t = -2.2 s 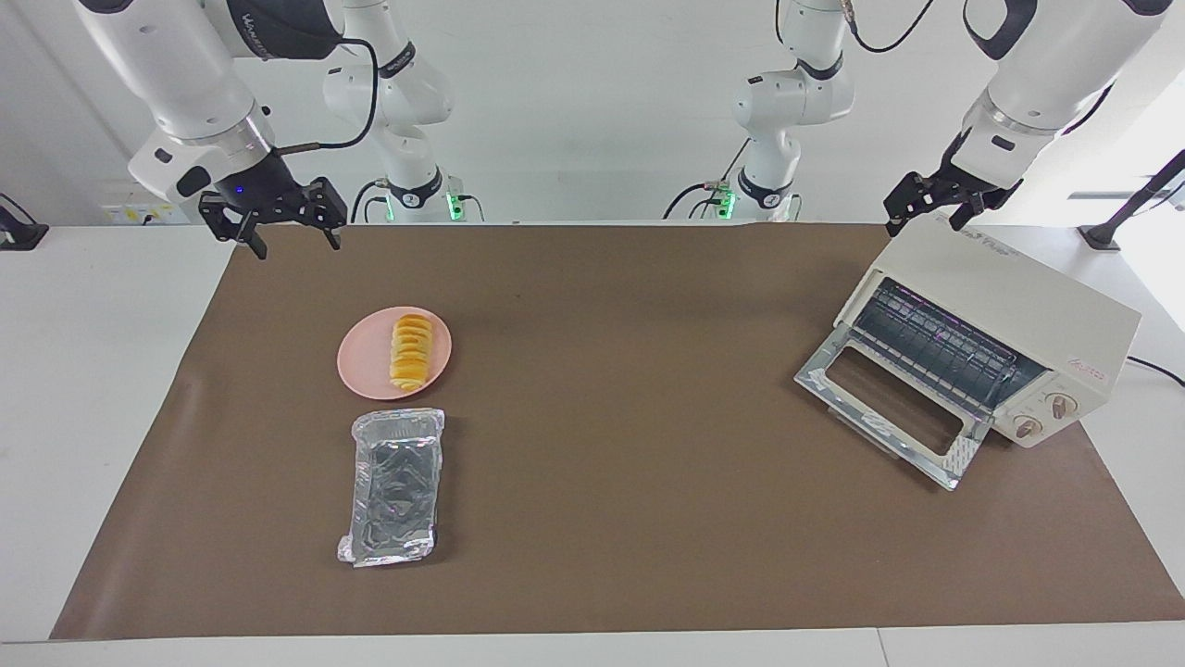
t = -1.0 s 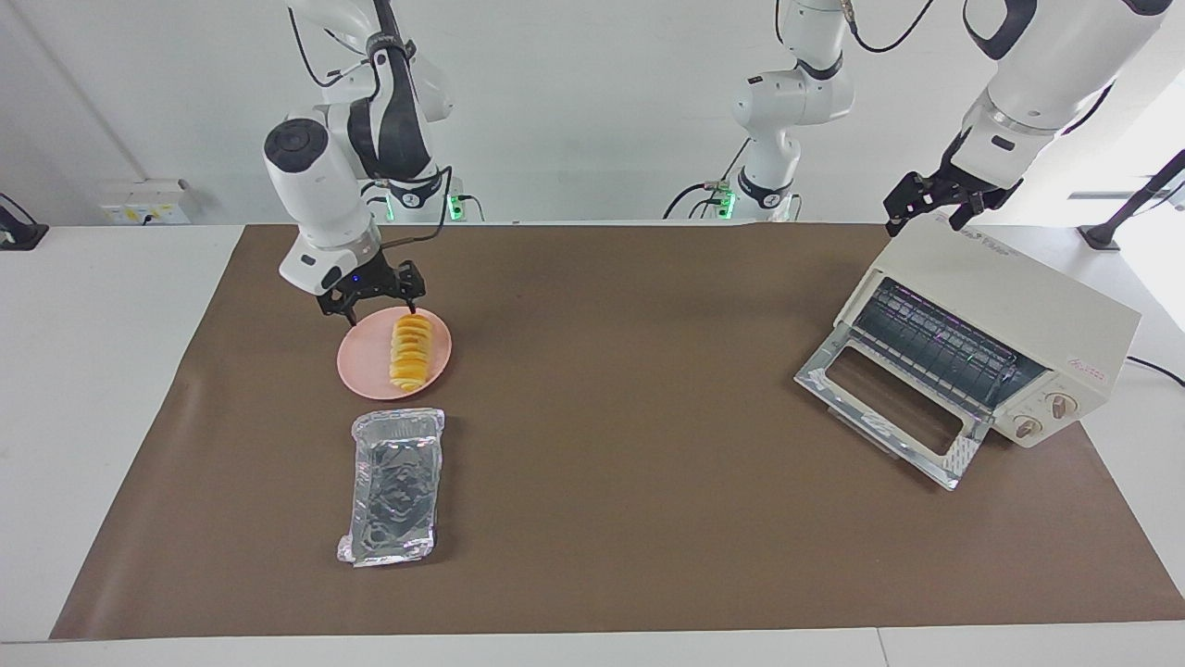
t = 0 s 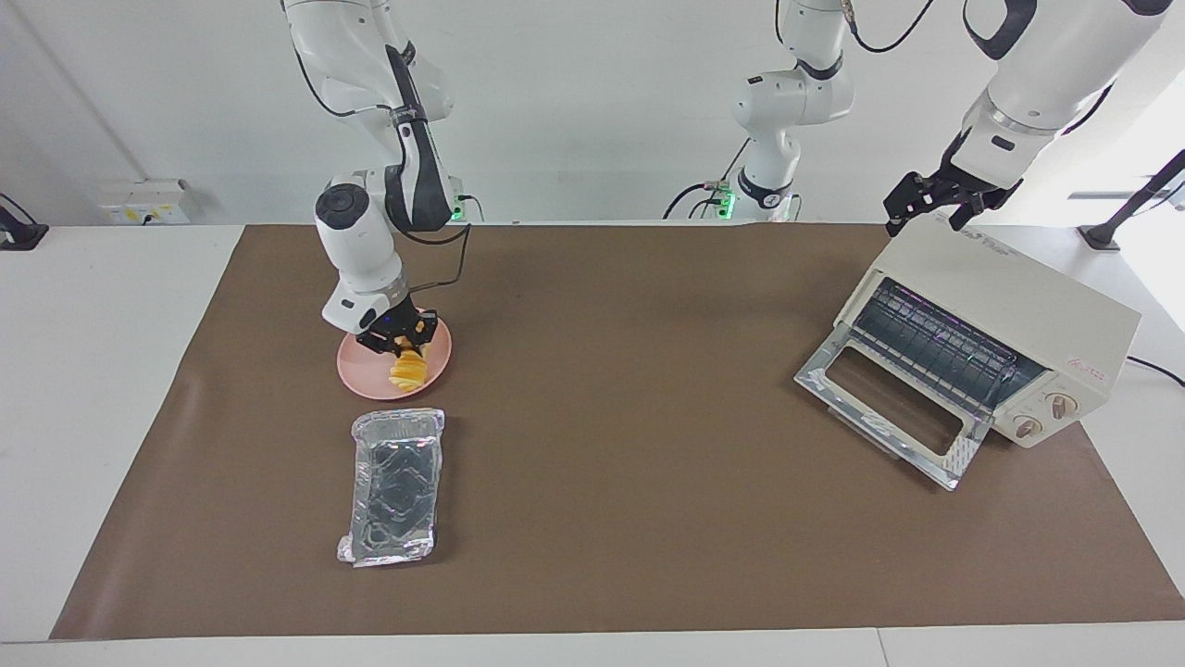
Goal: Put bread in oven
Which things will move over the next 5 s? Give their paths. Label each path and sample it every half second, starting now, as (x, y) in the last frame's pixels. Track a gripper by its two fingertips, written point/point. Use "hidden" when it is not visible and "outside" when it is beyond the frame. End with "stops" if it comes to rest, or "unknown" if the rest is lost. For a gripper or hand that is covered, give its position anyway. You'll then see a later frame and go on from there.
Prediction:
yellow ridged bread: (409, 352) (389, 385) (384, 435) (393, 485) (383, 487) (383, 488) (381, 486) (416, 459) (550, 404) (639, 390) (635, 384)
aluminium foil tray: (394, 485) (394, 485) (394, 485) (393, 485) (391, 485) (390, 486) (389, 484) (427, 458) (565, 403) (654, 387) (650, 382)
robot's right gripper: (401, 360)/(418, 356) (387, 353)/(394, 351) (381, 455)/(389, 453) (390, 493)/(399, 490) (326, 485)/(383, 470) (314, 509)/(367, 493) (345, 507)/(358, 503) (362, 477)/(363, 476) (546, 401)/(547, 401) (616, 404)/(617, 404) (596, 379)/(616, 377)

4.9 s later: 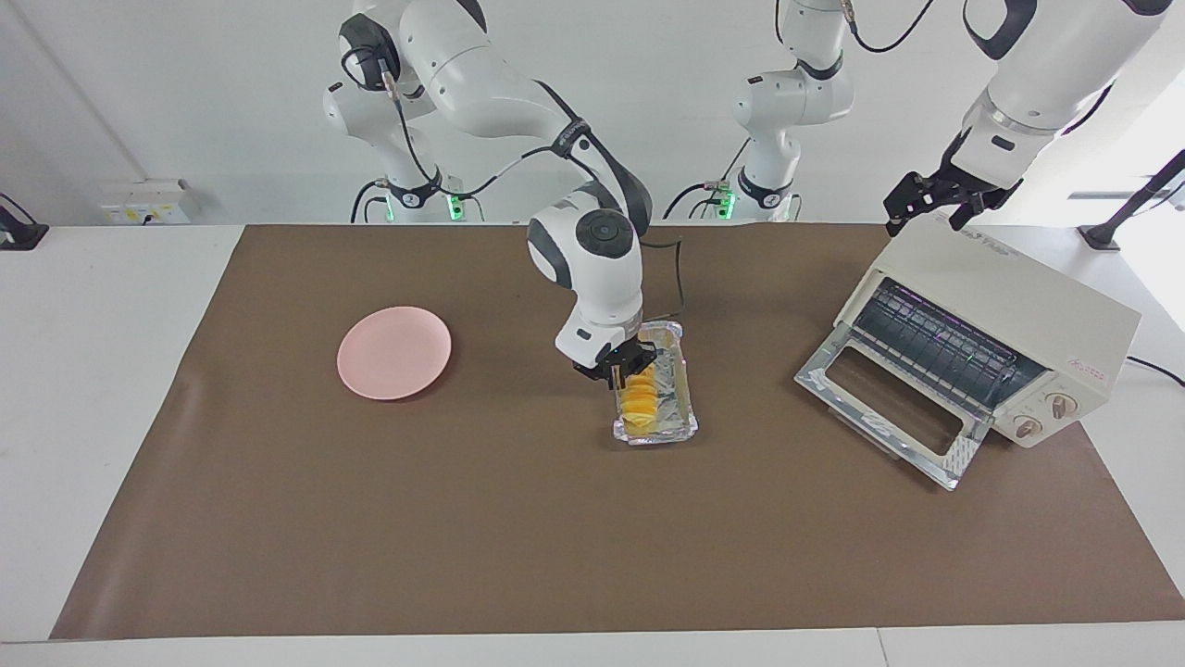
yellow ridged bread: (635, 384) (635, 384) (635, 384) (635, 384) (635, 384) (635, 384) (645, 384) (727, 381) (862, 377) (915, 362) (940, 358)
aluminium foil tray: (650, 382) (650, 382) (650, 382) (650, 382) (650, 382) (650, 382) (661, 382) (745, 380) (884, 378) (930, 361) (949, 354)
robot's left gripper: (896, 231)/(955, 224) (896, 234)/(955, 228) (801, 255)/(865, 254) (636, 358)/(695, 356) (597, 385)/(637, 380) (610, 390)/(625, 388) (620, 389)/(621, 389) (693, 395)/(694, 395) (861, 396)/(862, 395) (914, 381)/(915, 380) (944, 377)/(944, 376)
robot's right gripper: (611, 387)/(619, 386) (464, 378)/(523, 376) (286, 340)/(355, 328) (251, 254)/(320, 244) (242, 250)/(311, 241) stops

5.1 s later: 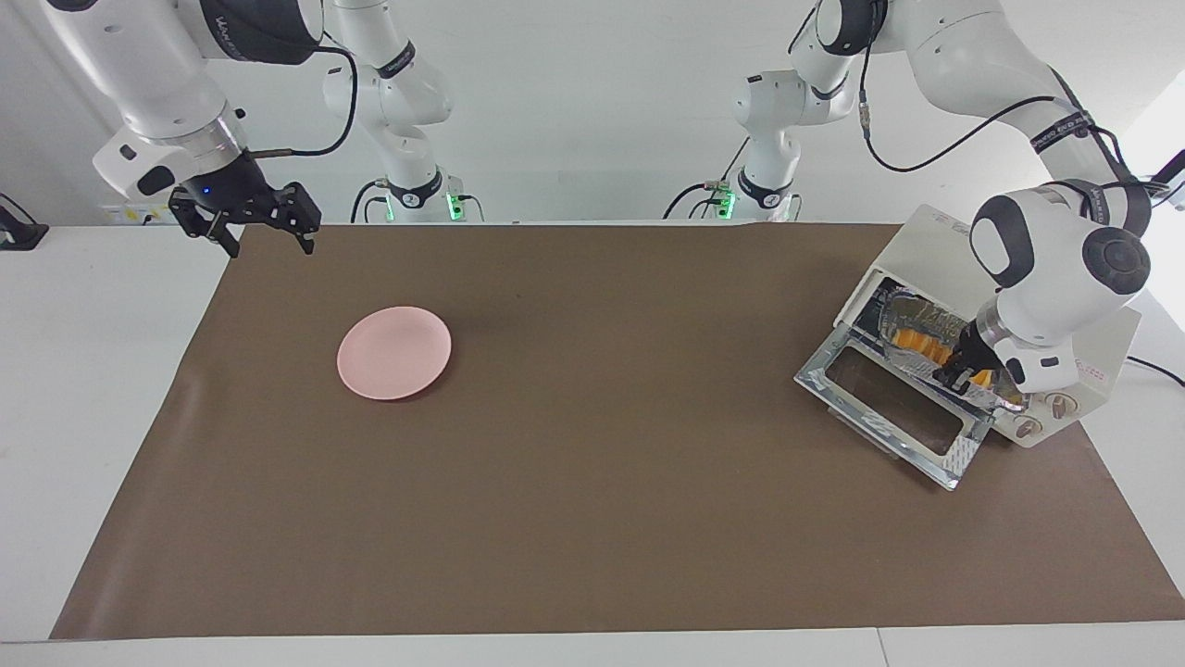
yellow ridged bread: (942, 358) (933, 365) (931, 355) (927, 342) stops
robot's left gripper: (943, 378)/(944, 377) (931, 390)/(932, 389) (927, 376)/(927, 376) (922, 360)/(922, 359) (921, 368)/(930, 358) (934, 394)/(967, 360) (904, 351)/(952, 327) (903, 262)/(963, 251) (906, 250)/(963, 243) (900, 249)/(958, 243) (897, 251)/(955, 245)

